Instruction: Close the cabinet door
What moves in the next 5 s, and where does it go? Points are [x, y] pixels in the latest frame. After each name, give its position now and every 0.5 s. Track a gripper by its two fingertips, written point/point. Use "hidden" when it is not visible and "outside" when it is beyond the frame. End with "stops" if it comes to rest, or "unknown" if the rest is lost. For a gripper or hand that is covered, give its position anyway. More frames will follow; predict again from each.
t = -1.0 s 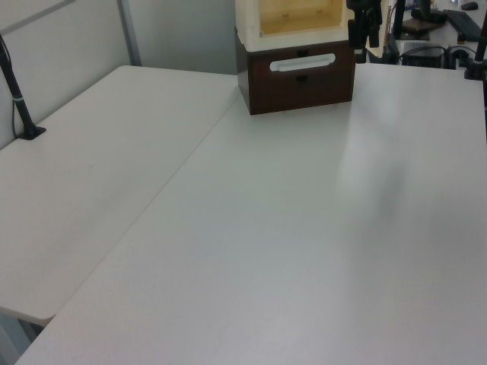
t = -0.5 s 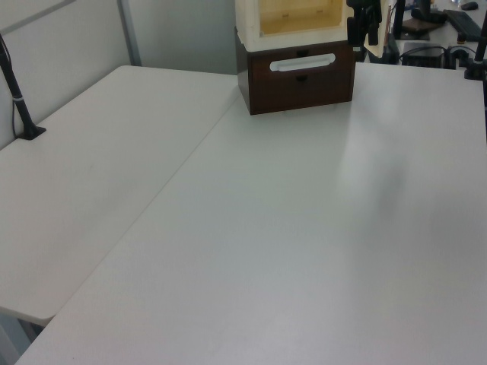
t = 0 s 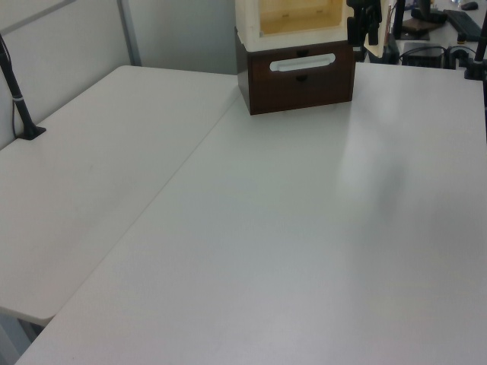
cream cabinet door with orange handle: [366, 21] [366, 21] [366, 21] [377, 19] [369, 21] [365, 21] [353, 23] [322, 21] [309, 18] [304, 16] [303, 15]
gripper: [374, 44]/[361, 59] [372, 49]/[363, 61] [382, 47]/[380, 50] [419, 32]/[419, 33] [430, 18]/[431, 18] [404, 7]/[405, 8] [362, 18]/[362, 19] [332, 11]/[331, 12] [306, 18]/[305, 19] [285, 23]/[283, 23] [284, 16]/[282, 16]

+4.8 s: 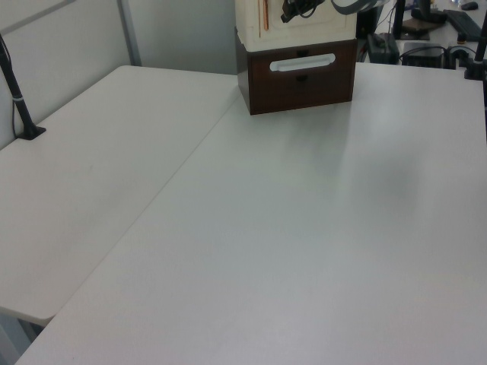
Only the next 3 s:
gripper: [284, 18]/[281, 19] [289, 11]/[287, 12] [289, 11]/[286, 11] [283, 20]/[281, 20] [295, 58]/[292, 58] [342, 57]/[333, 62] [363, 51]/[349, 62]

